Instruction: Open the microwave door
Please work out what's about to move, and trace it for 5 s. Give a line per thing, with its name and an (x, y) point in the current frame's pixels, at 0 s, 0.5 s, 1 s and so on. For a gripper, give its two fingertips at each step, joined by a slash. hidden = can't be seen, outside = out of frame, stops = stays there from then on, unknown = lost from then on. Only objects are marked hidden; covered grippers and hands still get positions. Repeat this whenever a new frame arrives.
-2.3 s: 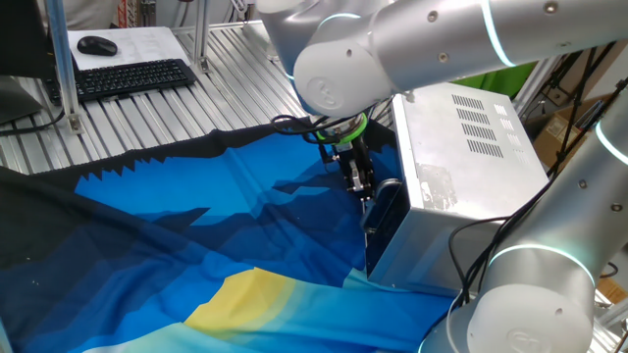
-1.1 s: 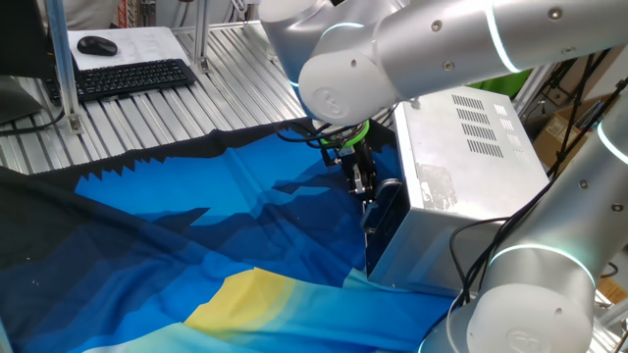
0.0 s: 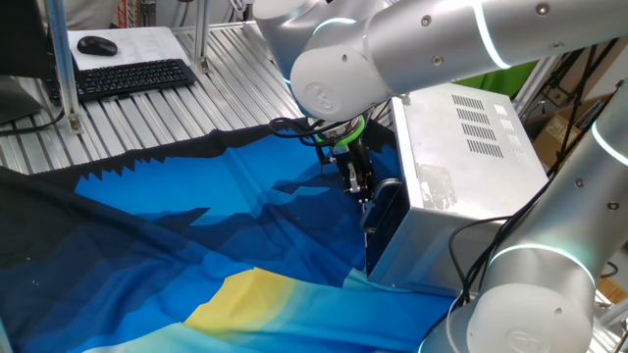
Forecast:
gripper: (371, 198)/(371, 203) (370, 198)/(369, 202) (368, 196)/(368, 200) (365, 194)/(365, 198) (362, 193)/(362, 198) (351, 191)/(351, 191) (357, 189)/(356, 190) (363, 187)/(363, 200) (371, 184)/(371, 197) (374, 184)/(374, 197) (373, 189)/(373, 195)

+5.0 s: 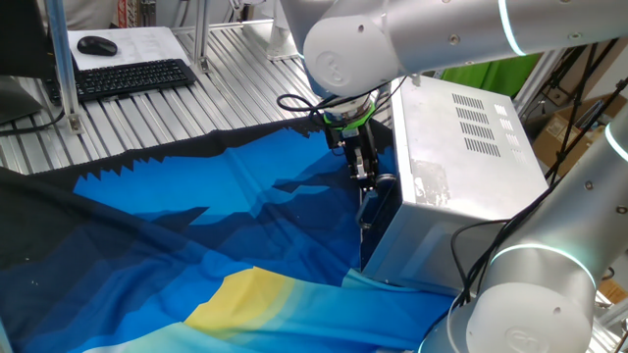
microwave door: (379, 157) (377, 156) (370, 154) (361, 151) (354, 149) stops
gripper: (372, 189)/(373, 195) (367, 188)/(367, 192) (353, 183)/(352, 187) (338, 165)/(338, 170) (328, 155)/(327, 162) (308, 127)/(304, 141) (303, 131)/(304, 143) (295, 143)/(297, 146) (292, 161)/(292, 161) (298, 182)/(298, 182) (295, 185)/(295, 185)

